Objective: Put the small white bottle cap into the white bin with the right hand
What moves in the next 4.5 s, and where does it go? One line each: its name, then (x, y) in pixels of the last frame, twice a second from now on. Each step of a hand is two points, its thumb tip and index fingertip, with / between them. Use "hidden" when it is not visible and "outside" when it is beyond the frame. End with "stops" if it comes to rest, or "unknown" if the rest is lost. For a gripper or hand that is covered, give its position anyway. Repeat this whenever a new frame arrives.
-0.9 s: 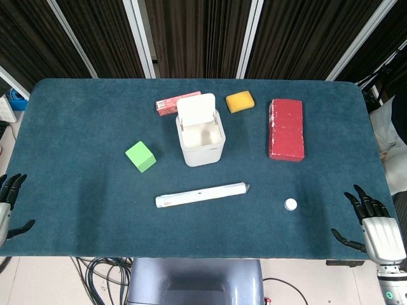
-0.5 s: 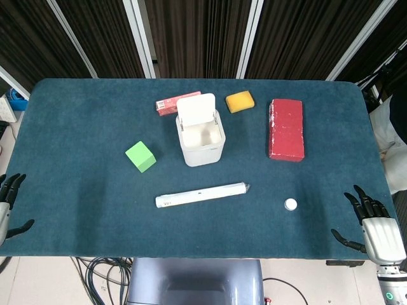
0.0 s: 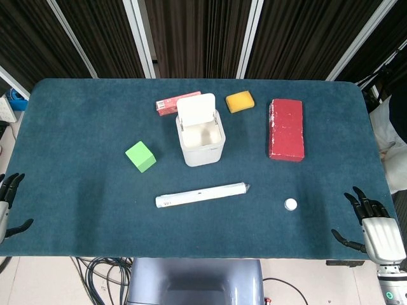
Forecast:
small white bottle cap: (291, 204) (291, 204) (291, 204) (291, 204) (291, 205) (290, 192) (260, 150) (211, 133) (199, 137) hidden
right robot hand: (332, 230)/(345, 194) (321, 223)/(326, 194) (298, 210)/(300, 187) (289, 211)/(293, 193) (287, 210)/(293, 196) (285, 198)/(294, 185) (255, 156)/(264, 142) (206, 140)/(215, 126) (197, 143)/(200, 122) (202, 143)/(205, 116)

